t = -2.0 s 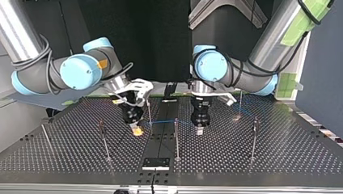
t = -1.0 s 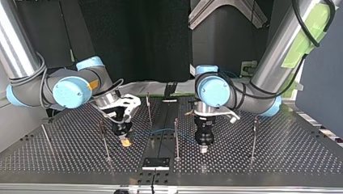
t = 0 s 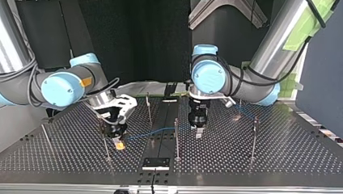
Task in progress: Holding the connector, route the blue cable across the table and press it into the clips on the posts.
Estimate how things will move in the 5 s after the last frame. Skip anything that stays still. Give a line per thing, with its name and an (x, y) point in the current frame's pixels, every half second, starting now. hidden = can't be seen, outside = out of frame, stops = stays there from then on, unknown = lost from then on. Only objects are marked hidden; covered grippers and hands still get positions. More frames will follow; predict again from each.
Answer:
blue cable with connector: (200, 119) (198, 112) (196, 111) stops
robot's left gripper: (197, 133) (190, 117) (177, 112) (160, 108) (157, 112) (158, 122) (153, 135) (154, 140) (157, 139) (159, 133) (162, 130)
robot's right gripper: (124, 141) (123, 138) (121, 137) (121, 137) (120, 135) (120, 135) (120, 135) (120, 135) (120, 135) (121, 133) (125, 131)

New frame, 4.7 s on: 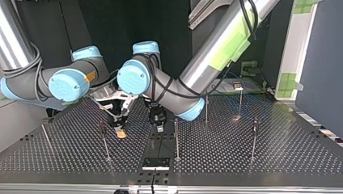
robot's left gripper: (161, 130) (162, 126) (162, 117) (160, 108) (165, 99) (170, 87) (166, 92) (166, 94) (168, 102) (171, 108) (173, 107)

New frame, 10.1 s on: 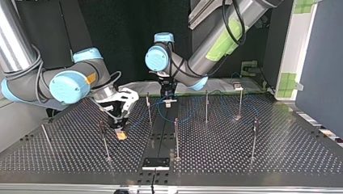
robot's right gripper: (125, 131) (125, 131) (125, 131) (125, 131) (125, 131) (125, 131) (125, 131) (123, 130) (122, 129) (122, 125) (121, 124)

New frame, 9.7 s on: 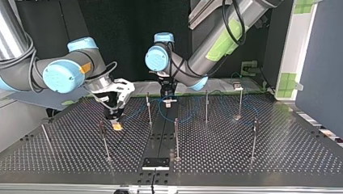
robot's right gripper: (121, 122) (121, 122) (121, 122) (121, 122) (121, 122) (121, 122) (120, 122) (120, 122) (128, 117) (129, 116) (125, 123)

